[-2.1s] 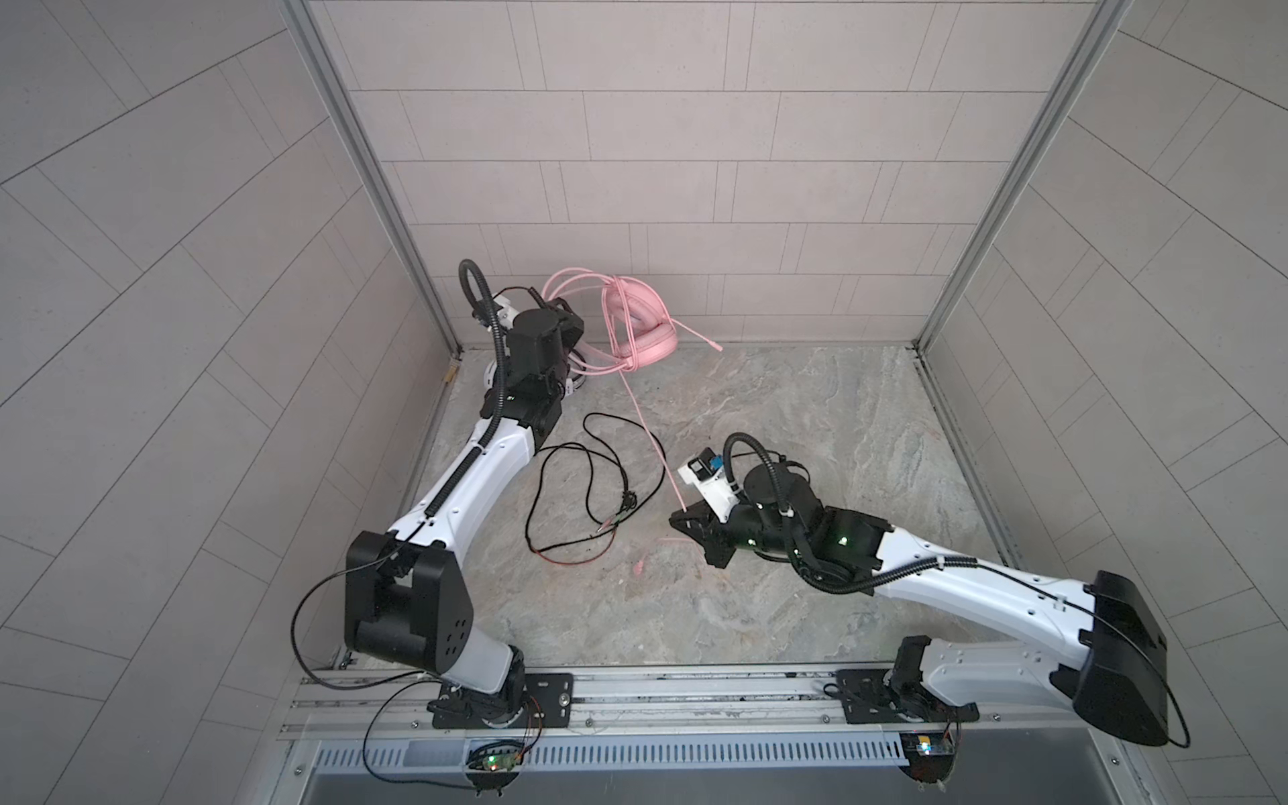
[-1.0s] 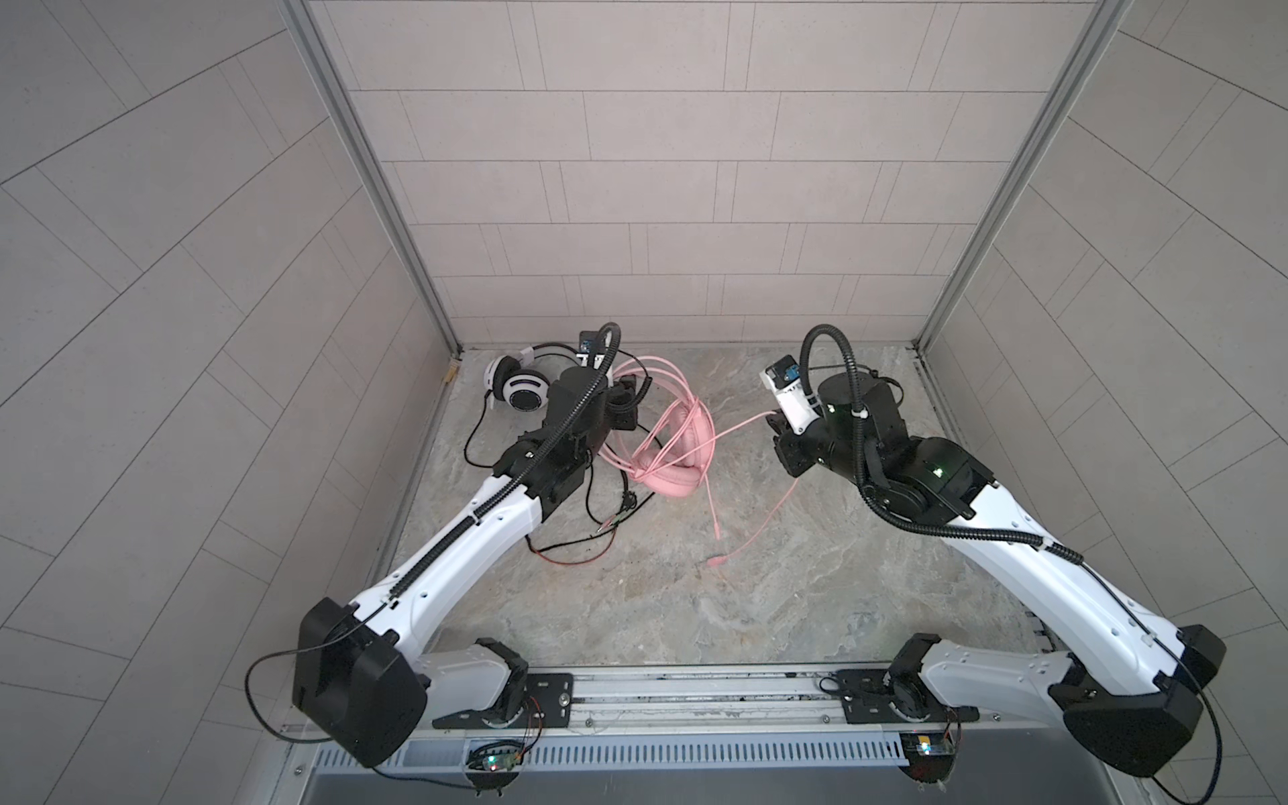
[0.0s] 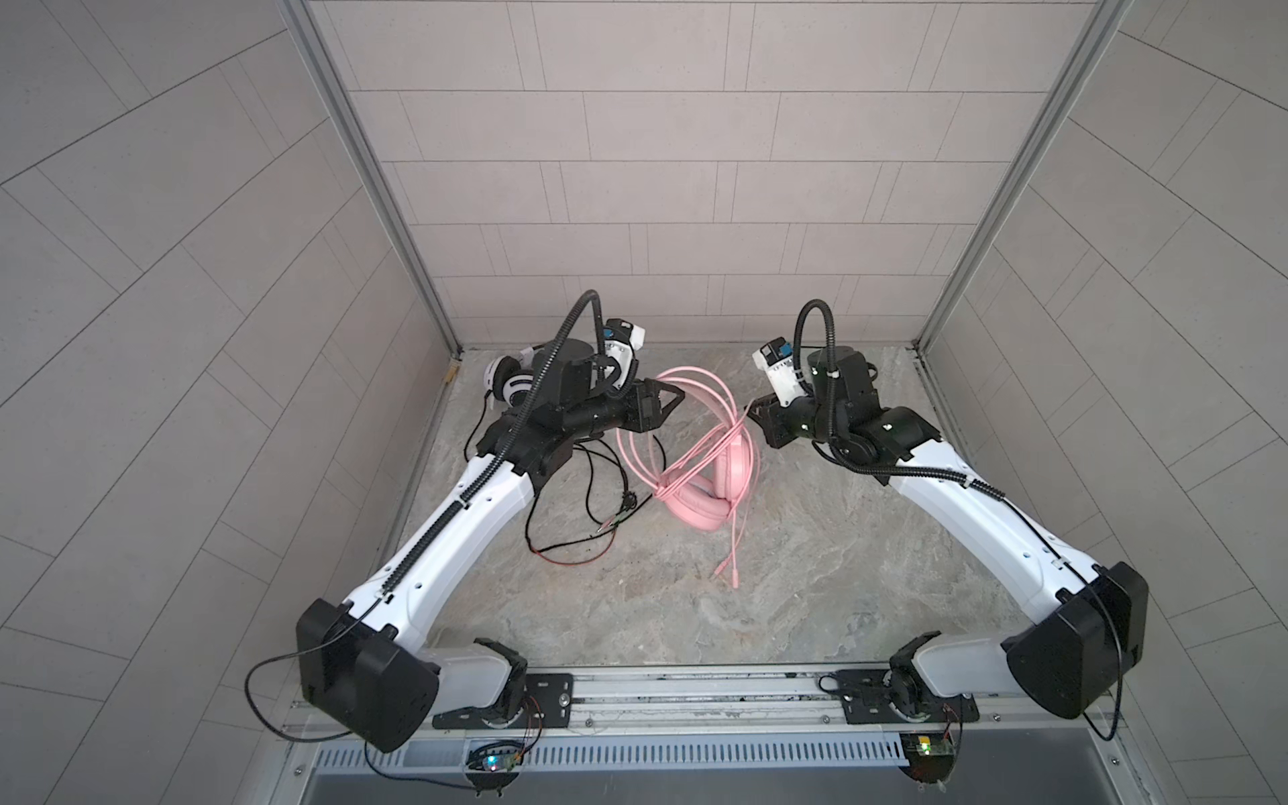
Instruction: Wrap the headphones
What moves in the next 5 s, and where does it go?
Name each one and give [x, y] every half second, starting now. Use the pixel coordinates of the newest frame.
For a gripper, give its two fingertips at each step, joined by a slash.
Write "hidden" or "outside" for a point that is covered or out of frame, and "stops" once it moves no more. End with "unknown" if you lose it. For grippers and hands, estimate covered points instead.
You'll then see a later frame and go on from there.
pink headphones: [690, 449] [700, 421] [703, 395] [698, 369] [682, 342] [675, 334] [673, 332] [660, 330] [646, 327] [628, 336] [628, 374]
left gripper: [684, 392]/[678, 400] [674, 360]/[670, 368] [665, 336]/[660, 346] [651, 316]/[647, 326] [627, 297]/[623, 308] [619, 292]/[615, 302] [616, 290]/[612, 300] [602, 295]/[602, 304] [584, 301]/[589, 310] [567, 318]/[575, 326] [575, 350]/[583, 358]
right gripper: [747, 409]/[749, 415] [741, 409]/[743, 417] [744, 430]/[746, 438] [718, 437]/[720, 445] [698, 432]/[700, 438] [683, 436]/[685, 442] [675, 442]/[677, 448] [668, 461]/[670, 468] [659, 484]/[661, 492] [655, 514]/[659, 520] [681, 497]/[685, 505]

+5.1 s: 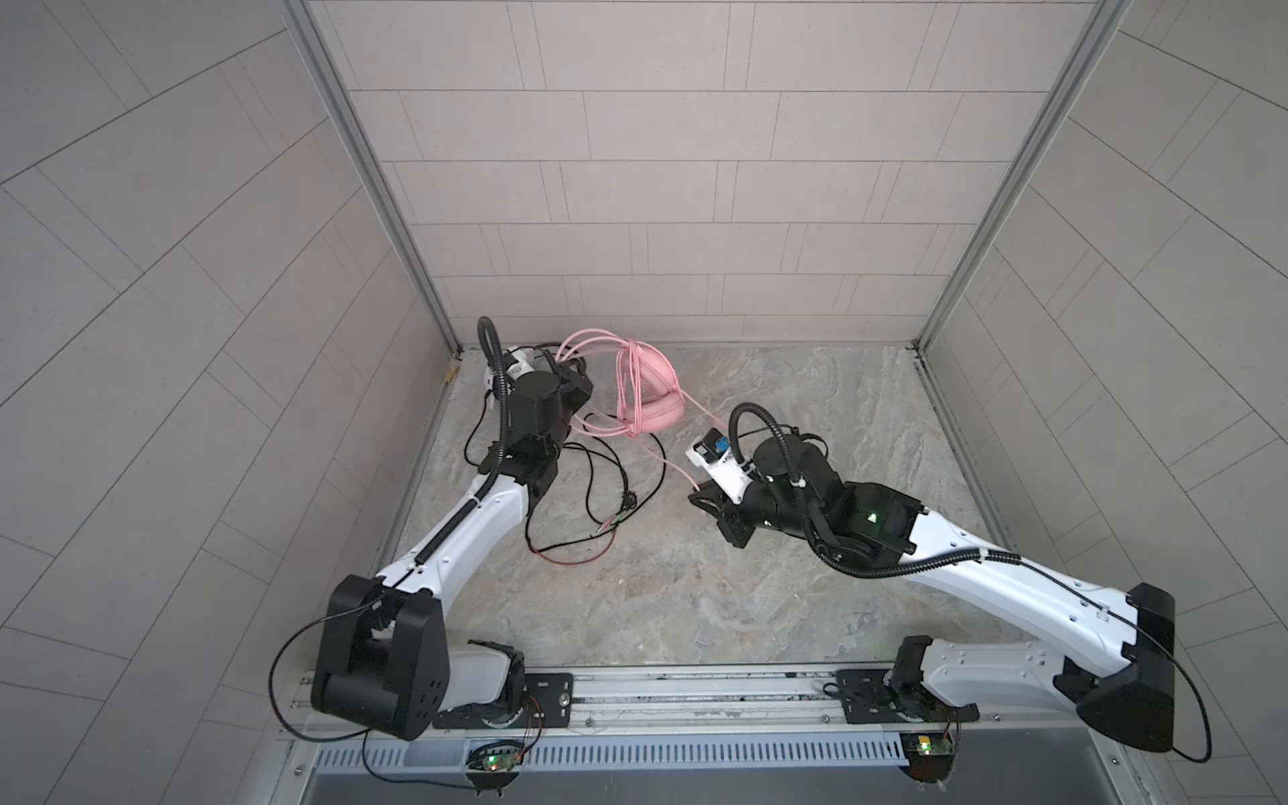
pink headphones: [628, 384] [646, 437] [664, 453] [671, 449] [675, 454] [677, 462] [686, 447] [706, 447] [708, 434] [700, 436] [692, 454]
left gripper: [578, 358]/[586, 366] [610, 394]/[612, 402] [644, 400]/[642, 409] [652, 392]/[650, 400] [658, 395]/[655, 403] [660, 403]/[656, 411] [662, 397]/[658, 405] [682, 400]/[678, 408] [682, 389]/[679, 397] [675, 390]/[673, 398] [672, 403]/[670, 412]
right gripper: [688, 493]/[692, 501] [721, 429]/[722, 435] [724, 421]/[727, 427] [723, 419]/[725, 425] [725, 427]/[727, 433] [728, 445]/[730, 451] [738, 458]/[742, 464] [758, 452]/[760, 458] [760, 469]/[762, 475] [760, 470]/[762, 478] [742, 459]/[744, 467]

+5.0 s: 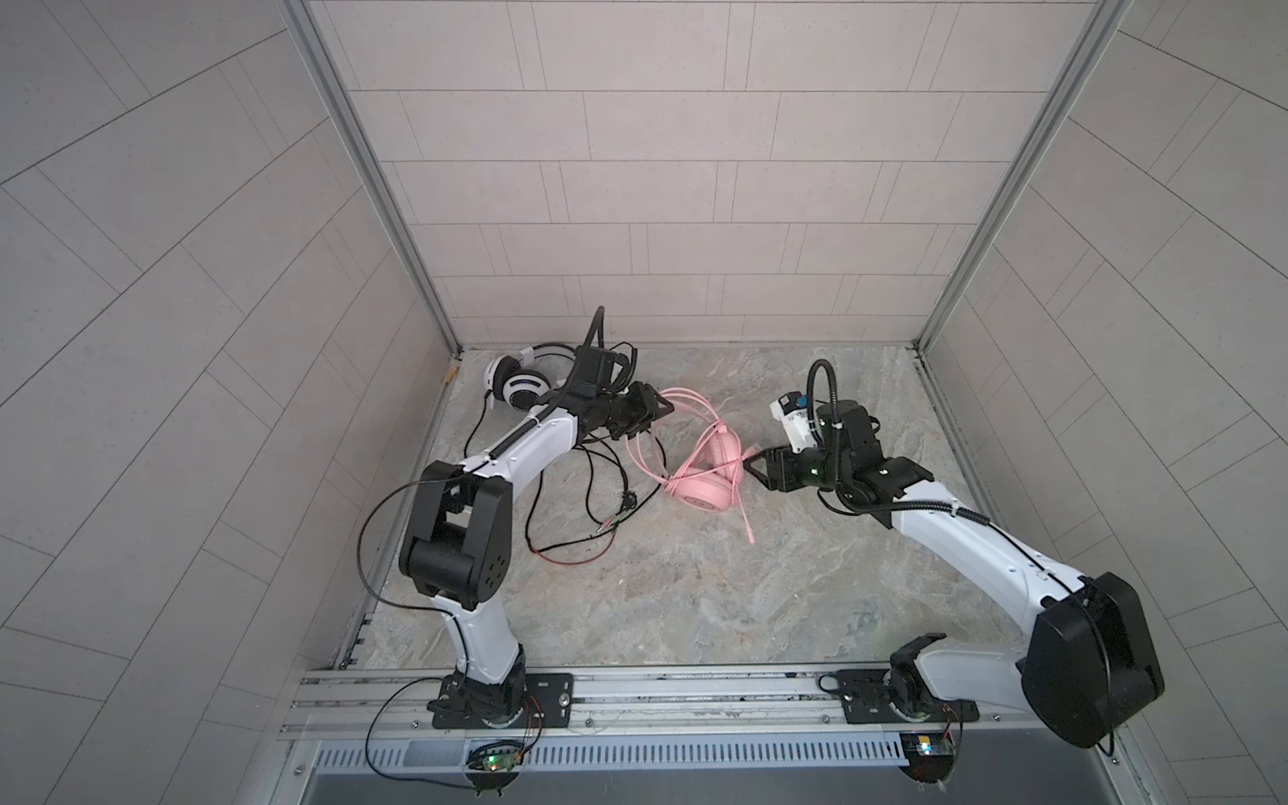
pink headphones: [692, 453] [682, 467] [680, 471] [688, 469] [718, 439] [770, 425] [804, 414] [801, 409] [795, 406] [779, 411] [779, 411]
left gripper: [672, 402]/[670, 411] [670, 417]/[664, 425] [670, 417]/[664, 425] [676, 417]/[670, 425] [697, 397]/[693, 405] [743, 395]/[737, 404] [771, 391]/[765, 402] [768, 376]/[759, 390] [756, 359]/[746, 376] [705, 340]/[695, 358] [625, 341]/[611, 358]
right gripper: [743, 459]/[745, 467] [737, 457]/[739, 463] [728, 453]/[731, 461] [737, 453]/[739, 461] [765, 454]/[767, 462] [785, 464]/[788, 473] [796, 474]/[800, 484] [799, 478]/[803, 488] [798, 479]/[802, 489] [778, 473]/[782, 483] [741, 493]/[747, 502]

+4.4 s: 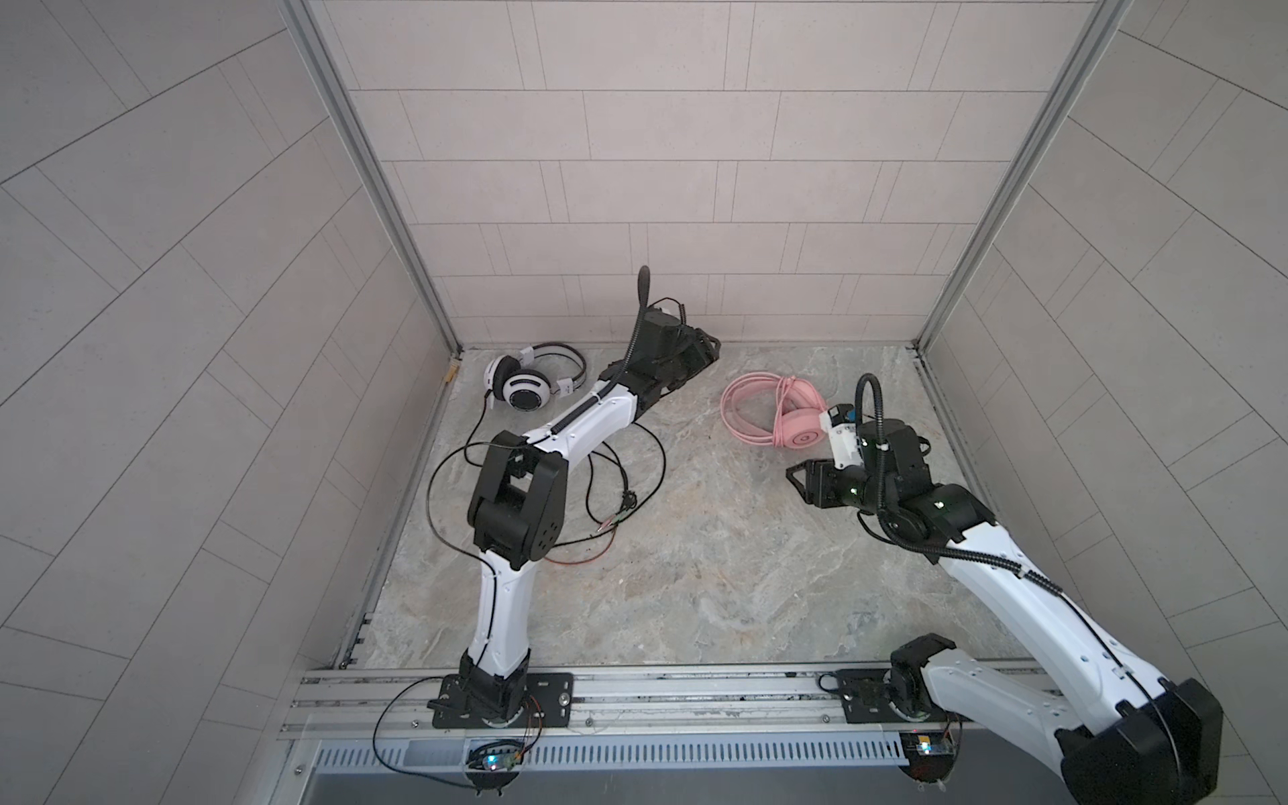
white and black headphones: [531, 378] [531, 378] [531, 378] [531, 378] [537, 384] [596, 435] [616, 459] stops
left gripper: [721, 340]/[712, 358] [641, 341]/[628, 358] [561, 342]/[543, 358] [549, 356]/[527, 368] [547, 386]/[525, 394] [606, 427]/[582, 435] [618, 417]/[593, 425] [624, 393]/[606, 398] [612, 414]/[597, 419] [586, 435]/[571, 441] [580, 447]/[567, 455]
right gripper: [785, 469]/[789, 479] [749, 489]/[754, 498] [712, 509]/[718, 517] [698, 519]/[704, 529] [694, 521]/[700, 531] [696, 519]/[702, 529] [698, 519]/[704, 529] [698, 520]/[704, 530] [698, 521]/[704, 531] [698, 521]/[704, 531] [664, 485]/[672, 499]

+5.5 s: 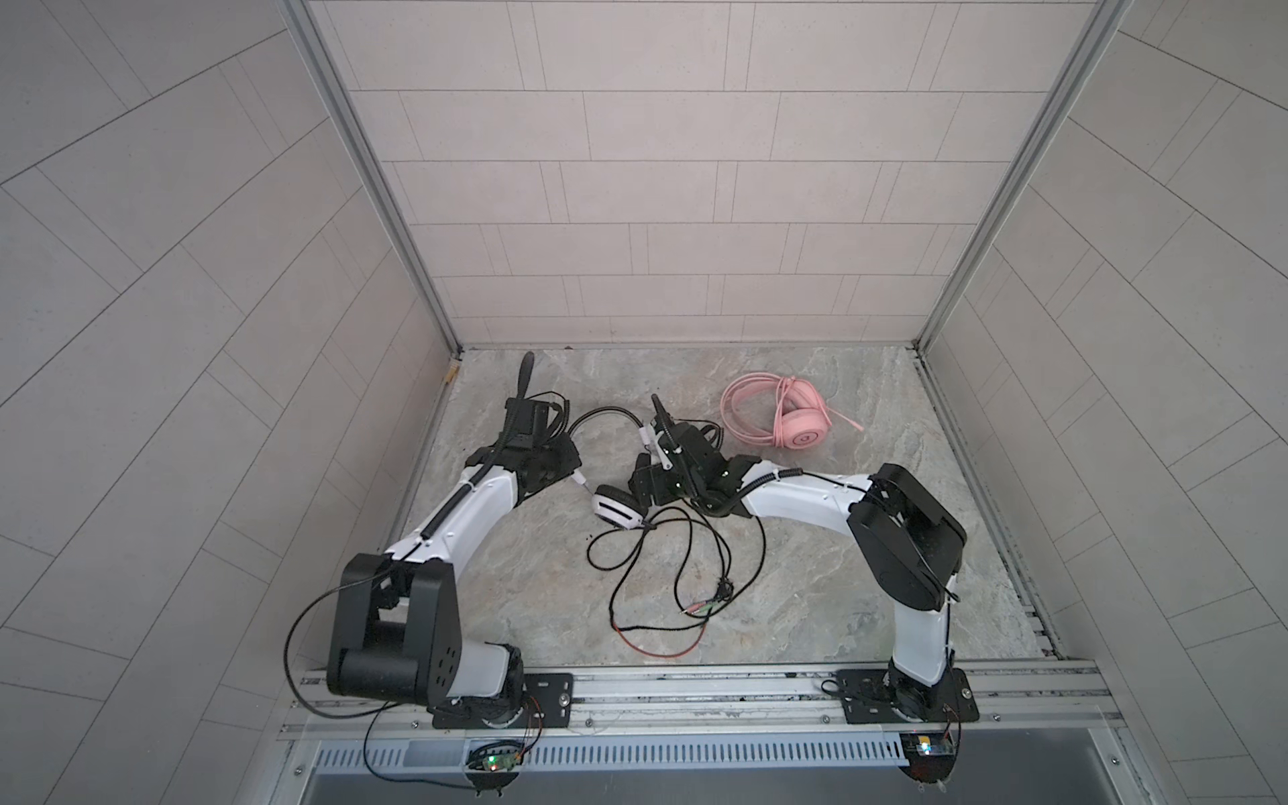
white and black headphones: [614, 469] [614, 473] [624, 475] [626, 476] [626, 469] [611, 440] [608, 383] [613, 346] [604, 330] [591, 316] [586, 316]
left gripper: [580, 461]/[567, 469] [574, 469]/[563, 477] [579, 443]/[571, 455] [592, 454]/[584, 465] [585, 457]/[575, 468] [561, 442]/[552, 452] [544, 391]/[537, 401] [546, 355]/[540, 365] [539, 346]/[534, 356] stops
right gripper: [634, 475]/[640, 493] [644, 471]/[650, 491] [653, 470]/[661, 488] [656, 465]/[666, 483] [656, 455]/[666, 473] [696, 442]/[705, 458] [724, 460]/[732, 474] [708, 478]/[716, 491] [709, 449]/[716, 459] [717, 411]/[722, 419] [705, 426]/[710, 434]

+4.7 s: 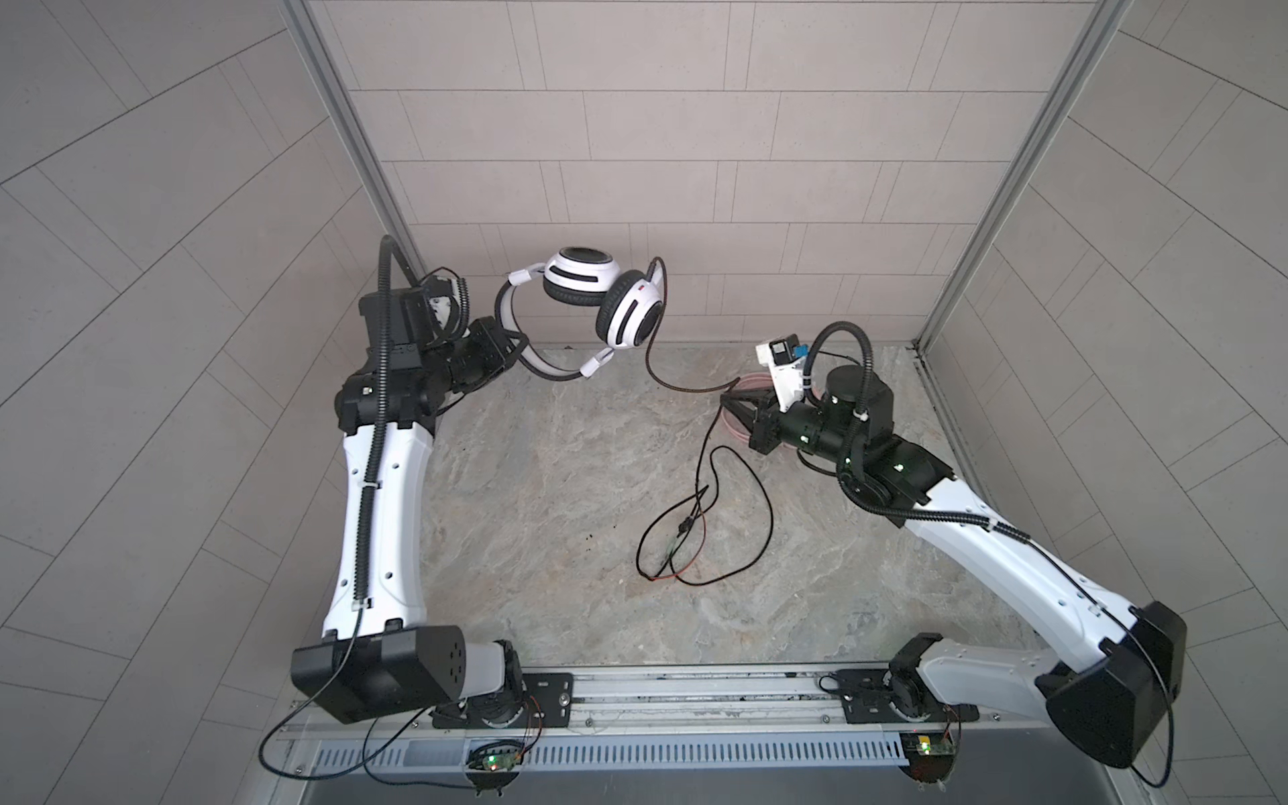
white and black headphones: [586, 310] [586, 320] [582, 300] [579, 284] [578, 282] [578, 286] [574, 298] [548, 295] [533, 310] [577, 367] [650, 439]
left gripper: [525, 336]/[521, 346] [534, 351]/[528, 361] [531, 332]/[525, 342] [529, 318]/[523, 328] [531, 316]/[525, 326] [533, 322]/[527, 332] [533, 336]/[527, 346] [514, 340]/[510, 350] [496, 360]/[491, 370] [532, 398]/[525, 408] [595, 434]/[587, 445]
right gripper: [721, 396]/[724, 402] [695, 445]/[701, 454] [666, 459]/[672, 469] [646, 471]/[652, 481] [648, 461]/[653, 470] [650, 443]/[654, 449] [666, 419]/[670, 425] [732, 388]/[736, 394] [715, 443]/[719, 449] [704, 465]/[709, 471] [713, 452]/[719, 458]

